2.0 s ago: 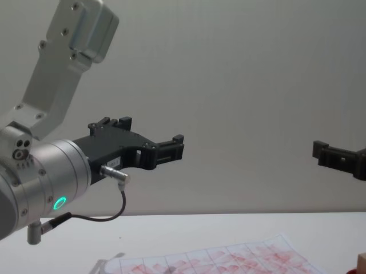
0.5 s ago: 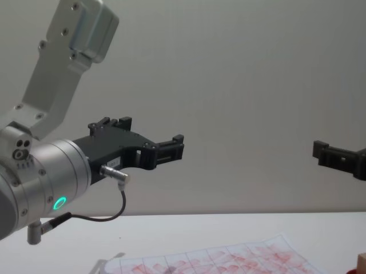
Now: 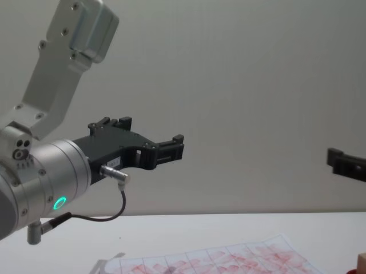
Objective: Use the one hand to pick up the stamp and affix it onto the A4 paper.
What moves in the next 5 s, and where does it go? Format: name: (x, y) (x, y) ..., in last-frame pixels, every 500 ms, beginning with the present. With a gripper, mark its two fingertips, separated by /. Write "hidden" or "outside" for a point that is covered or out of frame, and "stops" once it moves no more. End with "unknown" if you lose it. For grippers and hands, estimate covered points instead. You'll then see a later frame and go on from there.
wooden block stamp: (365, 270) (365, 270) (365, 270) (365, 270) (365, 270) (365, 270) (365, 270) (365, 266) (355, 243) (313, 211) (280, 213)
right gripper: (331, 156)/(365, 144) (365, 194)/(365, 180) outside outside (365, 272)/(365, 255) (365, 272)/(365, 260) (364, 273)/(365, 264) (362, 269)/(365, 264) (348, 243)/(360, 238) (305, 209)/(320, 203) (273, 211)/(288, 206)

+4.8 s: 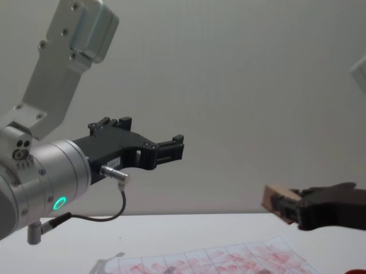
wooden block stamp: (281, 204) (277, 227) (273, 251) (269, 273) (267, 273) (279, 254) (323, 234) (359, 228) hidden (365, 261) (365, 271)
right gripper: (274, 201)/(289, 195) (271, 225)/(286, 221) (267, 250)/(282, 248) (264, 273)/(279, 273) (263, 273)/(278, 273) (273, 252)/(288, 249) (317, 233)/(331, 227) (355, 228)/(365, 223) outside outside (361, 269)/(365, 260)

